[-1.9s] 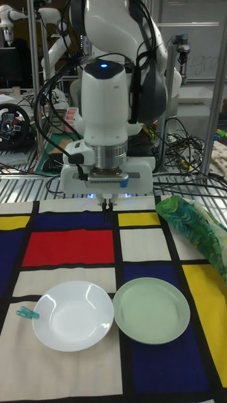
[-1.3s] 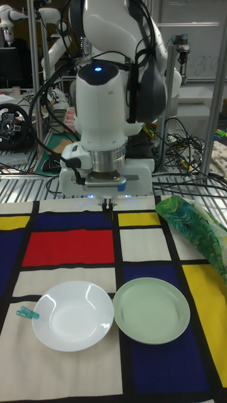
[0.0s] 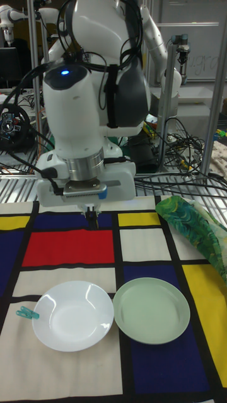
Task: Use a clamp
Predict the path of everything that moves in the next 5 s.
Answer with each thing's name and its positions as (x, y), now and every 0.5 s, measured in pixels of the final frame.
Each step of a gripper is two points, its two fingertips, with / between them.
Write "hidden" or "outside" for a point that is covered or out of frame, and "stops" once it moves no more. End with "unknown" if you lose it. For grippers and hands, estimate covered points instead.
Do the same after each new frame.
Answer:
robot gripper: (92, 229)/(96, 229) (91, 230)/(94, 230) (89, 231)/(93, 231) (87, 233)/(91, 232) (83, 233)/(87, 233) (79, 234)/(83, 233) (73, 236)/(77, 236) (61, 242)/(65, 242) (43, 253)/(47, 252) (32, 260)/(36, 259) (32, 260)/(35, 260)

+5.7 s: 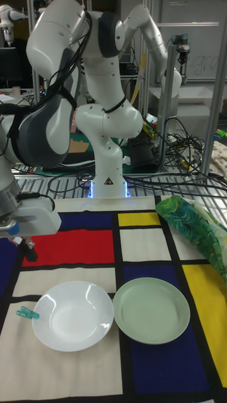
robot gripper: (31, 261)/(34, 261) (23, 267)/(26, 267) (14, 274)/(18, 274) (12, 281)/(16, 280) (12, 287)/(15, 287) (12, 292)/(15, 291) (12, 295)/(15, 293) (12, 297)/(15, 295) (11, 298)/(17, 296) (10, 300)/(19, 296) (9, 302)/(21, 297)

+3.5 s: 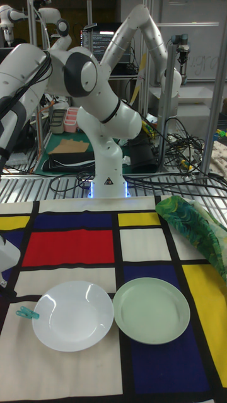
robot gripper: (12, 297)/(15, 295) (11, 298)/(17, 296) (10, 300)/(19, 296) (9, 302)/(21, 297) (7, 303)/(23, 297) (6, 305)/(25, 298) (5, 307)/(27, 298) (4, 308)/(29, 299) (10, 310)/(36, 299) (11, 312)/(38, 302) (11, 315)/(37, 304)

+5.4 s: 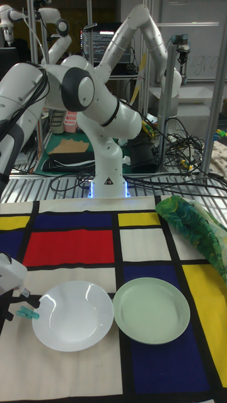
teal clothespin: (28, 313) (28, 313) (29, 314) (29, 314) (28, 309) (27, 303) (38, 289) (48, 276) (54, 271) stops
robot gripper: (11, 318)/(38, 305) (15, 316)/(33, 307) (20, 314)/(29, 310) (22, 314)/(27, 311) (21, 309)/(27, 305) (20, 301)/(26, 298) (32, 287)/(38, 285) (44, 273)/(50, 272) (50, 267)/(56, 266) (51, 267)/(58, 266) (51, 267)/(58, 265)

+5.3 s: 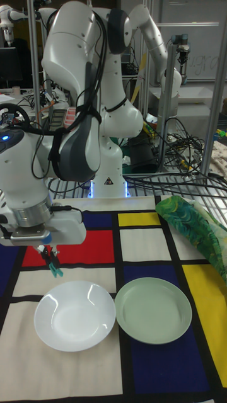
teal clothespin: (56, 270) (65, 268) (76, 265) (93, 263) (111, 262) (129, 261) (133, 260) (132, 260) (134, 260) (148, 260) (168, 261)
robot gripper: (51, 267)/(58, 265) (60, 264)/(67, 263) (71, 262)/(78, 261) (88, 260)/(95, 260) (106, 258)/(113, 258) (124, 257)/(132, 257) (128, 257)/(135, 257) (128, 258)/(135, 257) (130, 257)/(138, 257) (144, 257)/(151, 257) (164, 257)/(172, 257)

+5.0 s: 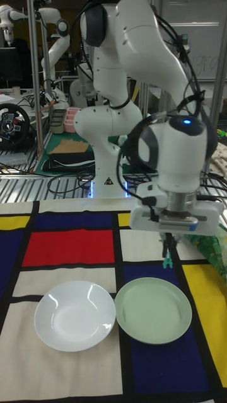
teal clothespin: (168, 261) (187, 265) (188, 268) (189, 269) (189, 269) (196, 270) (197, 277) (198, 283) (197, 286) (195, 290) (193, 294)
robot gripper: (164, 257)/(172, 257) (184, 260)/(191, 261) (186, 263)/(193, 265) (187, 264)/(194, 266) (187, 265)/(194, 266) (194, 265)/(201, 267) (196, 271)/(203, 274) (197, 277)/(204, 280) (196, 280)/(203, 283) (194, 284)/(201, 287) (192, 287)/(199, 291)

